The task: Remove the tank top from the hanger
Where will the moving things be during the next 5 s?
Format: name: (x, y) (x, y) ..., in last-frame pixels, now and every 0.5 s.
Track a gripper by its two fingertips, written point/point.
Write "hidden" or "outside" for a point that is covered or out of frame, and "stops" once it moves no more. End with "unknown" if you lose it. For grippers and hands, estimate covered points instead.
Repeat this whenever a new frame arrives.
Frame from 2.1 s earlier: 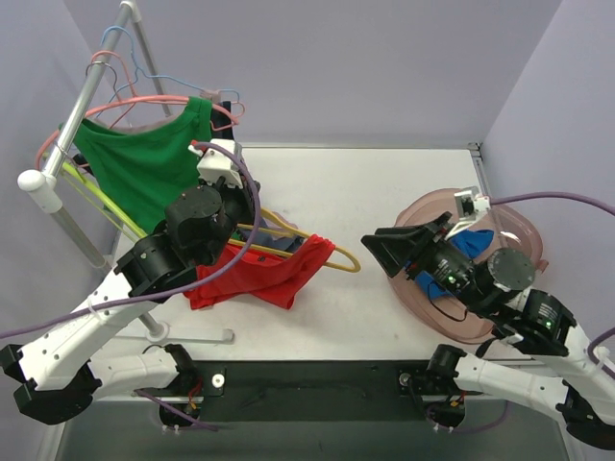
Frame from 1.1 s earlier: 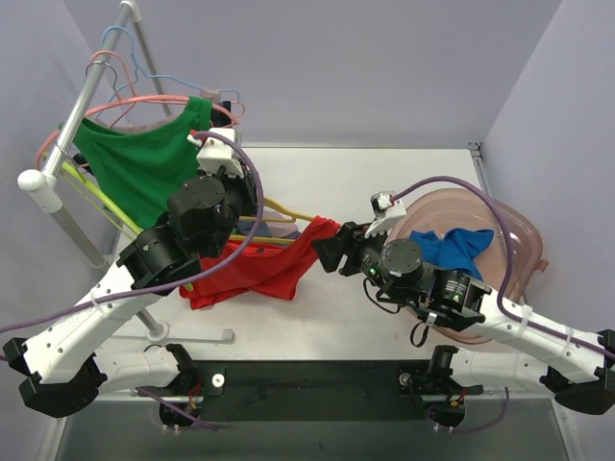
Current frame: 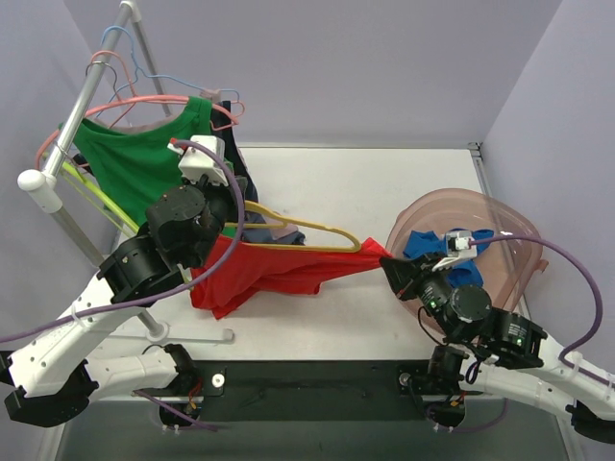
red tank top: (263, 269) (268, 279) (271, 290) (275, 291) (276, 291) (277, 290) (284, 281) (297, 259) (310, 248) (333, 233) (389, 207)
yellow hanger: (252, 226) (259, 251) (269, 298) (262, 316) (259, 323) (257, 326) (251, 330) (251, 321) (250, 319) stops
robot's left gripper: (243, 178)/(243, 178) (261, 200)/(261, 201) (281, 243)/(281, 243) (274, 265)/(274, 265) (274, 274)/(274, 274) (273, 278)/(274, 278) (274, 278)/(274, 279) (280, 272)/(280, 273) (282, 275)/(283, 275) (284, 269)/(284, 270) (282, 268)/(282, 269)
robot's right gripper: (380, 259)/(380, 259) (367, 273)/(372, 273) (345, 267)/(360, 260) (302, 271)/(316, 255) (269, 277)/(279, 256) (251, 291)/(258, 269) (280, 244)/(280, 244) (332, 214)/(332, 214) (353, 211)/(353, 211) (377, 161)/(377, 161) (444, 97)/(444, 97)

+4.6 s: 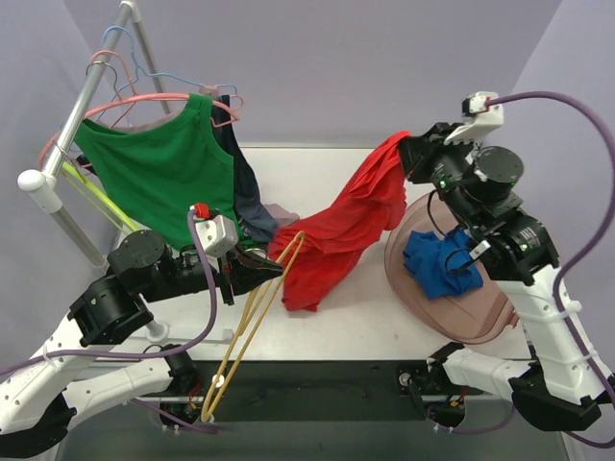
red tank top: (347, 226) (407, 199) (430, 215) (421, 255) (424, 257) (424, 257) (424, 257) (426, 256) (430, 253) (441, 251) (454, 250)
yellow hanger: (248, 315) (247, 316) (246, 316) (244, 318) (240, 320) (238, 324) (236, 327) (236, 327) (238, 327) (239, 324) (241, 319)
robot's left gripper: (283, 269)/(283, 269) (281, 269)/(282, 269) (280, 270)/(280, 270) (278, 272)/(279, 272) (273, 274)/(274, 274) (269, 279)/(269, 280) (267, 281)/(267, 282) (268, 281)/(269, 282) (269, 282)/(270, 282) (272, 279)/(272, 280) (274, 273)/(274, 273)
robot's right gripper: (399, 138)/(399, 138) (471, 91)/(471, 91) (501, 144)/(501, 144) (463, 240)/(481, 245) (404, 233)/(432, 228) (360, 257)/(377, 233) (358, 262)/(368, 237) (367, 255)/(368, 251) (380, 204)/(380, 204) (462, 185)/(463, 185) (519, 202)/(519, 202)

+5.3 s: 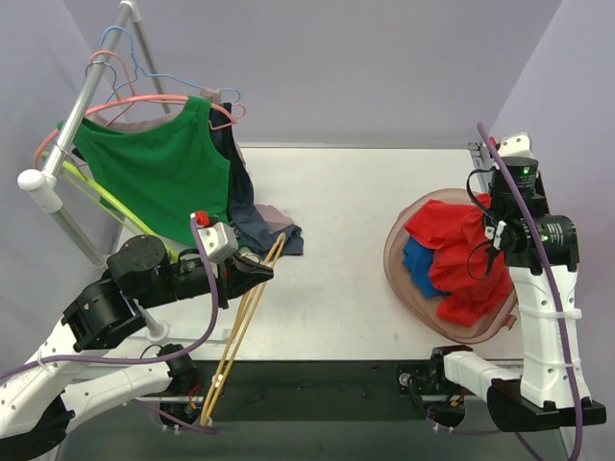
red tank top: (462, 254) (464, 270) stops
yellow hanger: (241, 319) (244, 316) (251, 300) (259, 280) (263, 259) (264, 250) (269, 254) (278, 260) (284, 255) (290, 241) (301, 242)
robot's left gripper: (274, 272)/(274, 273) (277, 270)/(277, 271) (281, 258)/(281, 259) (276, 222)/(277, 222) (268, 200)/(268, 200) (258, 194)/(258, 194) (264, 201)/(264, 201) (292, 236)/(293, 239) (268, 222)/(289, 256) (257, 227)/(280, 262) (248, 229)/(273, 264)
robot's right gripper: (538, 210)/(539, 210) (500, 215)/(501, 215) (444, 231)/(467, 232) (389, 222)/(413, 227) (310, 261)/(334, 256) (278, 283)/(301, 275) (303, 289)/(303, 289) (335, 304)/(335, 303) (352, 288)/(352, 287) (355, 255)/(356, 254) (361, 277)/(361, 277)

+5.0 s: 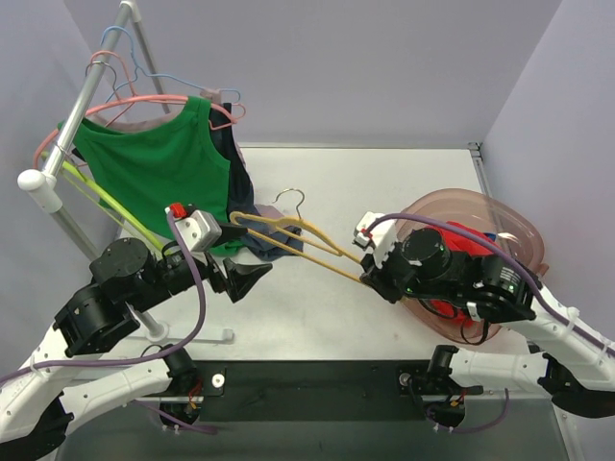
yellow hanger: (302, 242) (303, 187) (255, 163) (211, 166) (184, 157) (201, 165) (239, 172) (252, 179) (252, 179) (249, 181) (241, 172)
robot's left gripper: (248, 229)/(273, 264) (266, 250)/(285, 286) (271, 281)/(287, 313) (270, 292)/(284, 323) (272, 295)/(287, 325) (254, 276)/(272, 305) (262, 243)/(281, 268) (259, 186)/(280, 193) (255, 168)/(274, 163) (257, 171)/(274, 165) (267, 172)/(274, 170)
robot's right gripper: (361, 277)/(362, 277) (366, 242)/(366, 242) (312, 204)/(313, 203) (274, 207)/(275, 206) (235, 198)/(235, 197) (253, 207)/(253, 207) (290, 212)/(291, 211) (298, 225)/(298, 224) (296, 225)/(296, 224) (294, 226)/(295, 225) (285, 222)/(286, 222)

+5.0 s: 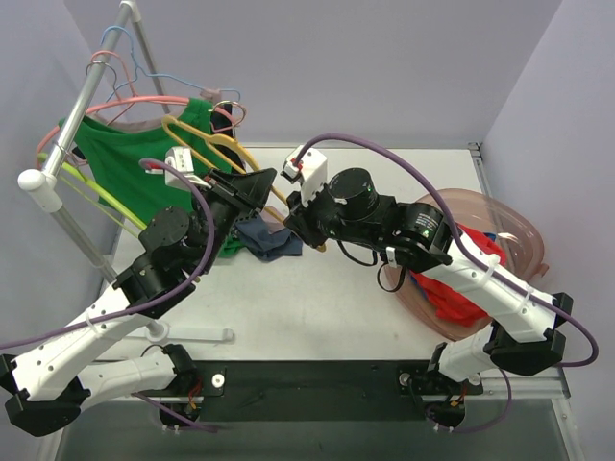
yellow hanger: (240, 172) (228, 173) (189, 170) (157, 168) (144, 168) (152, 176) (147, 176) (140, 180) (146, 157) (144, 149) (124, 172)
robot's left gripper: (268, 171)/(273, 169) (257, 167)/(260, 165) (209, 152)/(212, 147) (173, 148)/(175, 143) (169, 148)/(171, 142) (177, 155)/(179, 150) (176, 157)/(177, 152) (172, 162)/(173, 158) (184, 173)/(188, 159) (189, 181)/(193, 168) (180, 185)/(180, 177)
robot's right gripper: (285, 222)/(285, 222) (273, 233)/(302, 204) (323, 233)/(356, 205) (339, 236)/(372, 208) (328, 233)/(360, 203) (260, 214)/(274, 192) (248, 208)/(248, 207) (245, 210)/(246, 209) (245, 190)/(245, 189) (229, 194)/(229, 193) (209, 207)/(210, 206)

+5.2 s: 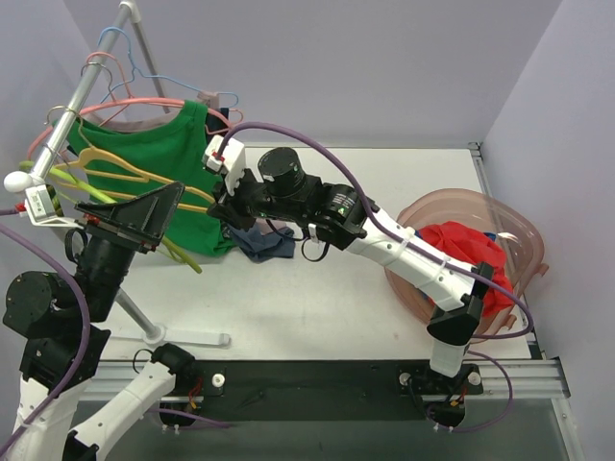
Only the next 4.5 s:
robot's left gripper: (179, 185)/(183, 178) (182, 171)/(206, 168) (179, 145)/(219, 142) (159, 128)/(205, 121) (153, 108)/(190, 97) (121, 102)/(152, 89) (99, 98)/(118, 89) (100, 97)/(112, 91) (110, 91)/(110, 91) (109, 83)/(109, 83)
robot's right gripper: (208, 212)/(208, 211) (231, 254)/(251, 220) (269, 276)/(290, 239) (289, 279)/(310, 240) (286, 283)/(308, 245) (275, 286)/(296, 247) (271, 293)/(292, 253) (271, 296)/(291, 256) (272, 297)/(292, 257) (275, 299)/(295, 258)

